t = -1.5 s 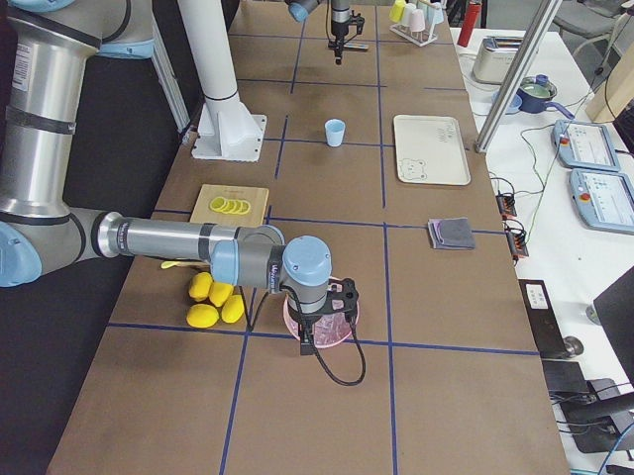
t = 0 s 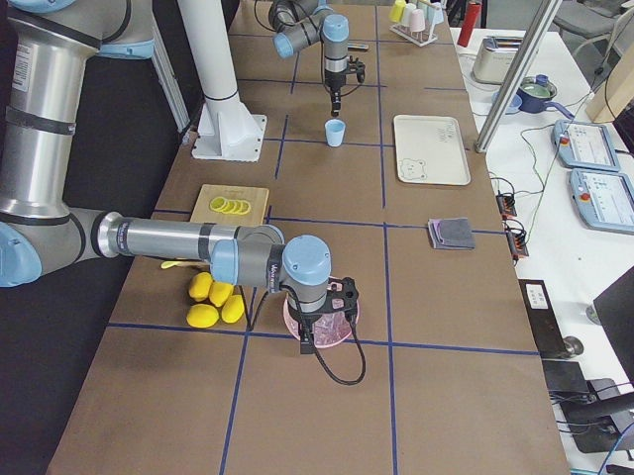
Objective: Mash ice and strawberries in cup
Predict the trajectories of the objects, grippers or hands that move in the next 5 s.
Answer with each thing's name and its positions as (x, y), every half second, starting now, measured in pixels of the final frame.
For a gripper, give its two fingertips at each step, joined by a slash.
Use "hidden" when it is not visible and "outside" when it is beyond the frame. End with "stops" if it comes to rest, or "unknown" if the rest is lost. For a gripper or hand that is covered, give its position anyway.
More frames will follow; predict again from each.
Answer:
robot's left gripper: (334, 111)/(335, 116) (334, 107)/(336, 118) (342, 89)/(341, 103) (360, 42)/(356, 54) (370, 9)/(365, 19) (364, 12)/(360, 21) (363, 23)/(361, 32) (358, 38)/(356, 46) (355, 42)/(353, 50) (355, 43)/(352, 52) (354, 47)/(353, 52)
robot's right gripper: (306, 309)/(307, 345) (306, 308)/(308, 344) (306, 308)/(307, 344) (306, 307)/(308, 342) (314, 302)/(317, 337) (326, 298)/(330, 333) stops

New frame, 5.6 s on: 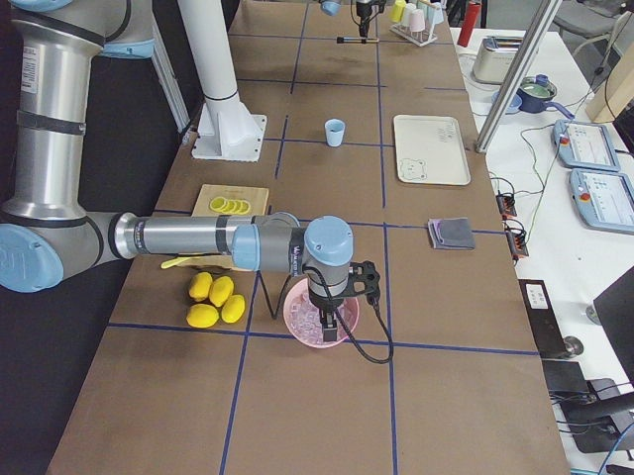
steel muddler with black tip: (358, 41) (373, 35) (380, 43) (385, 52) (370, 72) (358, 86) (348, 97) (341, 103) (339, 104) (343, 101) (352, 93)
robot's left gripper: (363, 43)/(362, 45) (381, 37)/(378, 39) (388, 38)/(384, 39) (391, 53)/(385, 54) (365, 77)/(358, 78) (356, 82)/(349, 82) (349, 92)/(343, 93) (350, 103)/(343, 103) (343, 107)/(337, 107) (350, 94)/(343, 95) (361, 89)/(354, 91)

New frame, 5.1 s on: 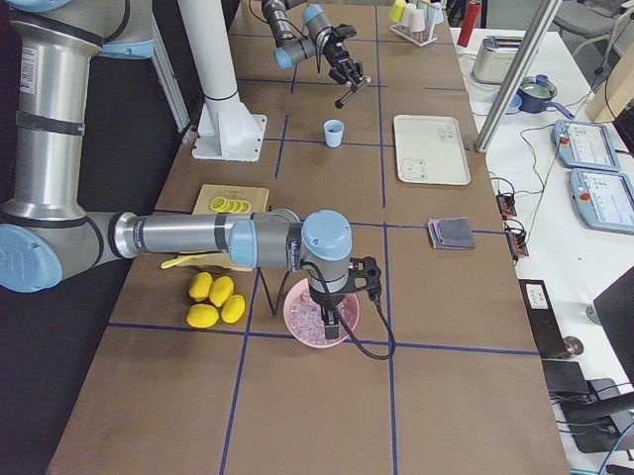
steel muddler with black tip: (353, 92) (361, 87) (360, 62) (359, 35) (357, 29) (355, 35) (354, 41) stops
robot's left gripper: (362, 90)/(356, 91) (371, 88)/(366, 92) (377, 59)/(374, 63) (371, 27)/(370, 32) (361, 30)/(361, 33) (360, 38)/(359, 42) (359, 38)/(358, 44) (357, 34)/(355, 43) (361, 2)/(358, 11) outside outside

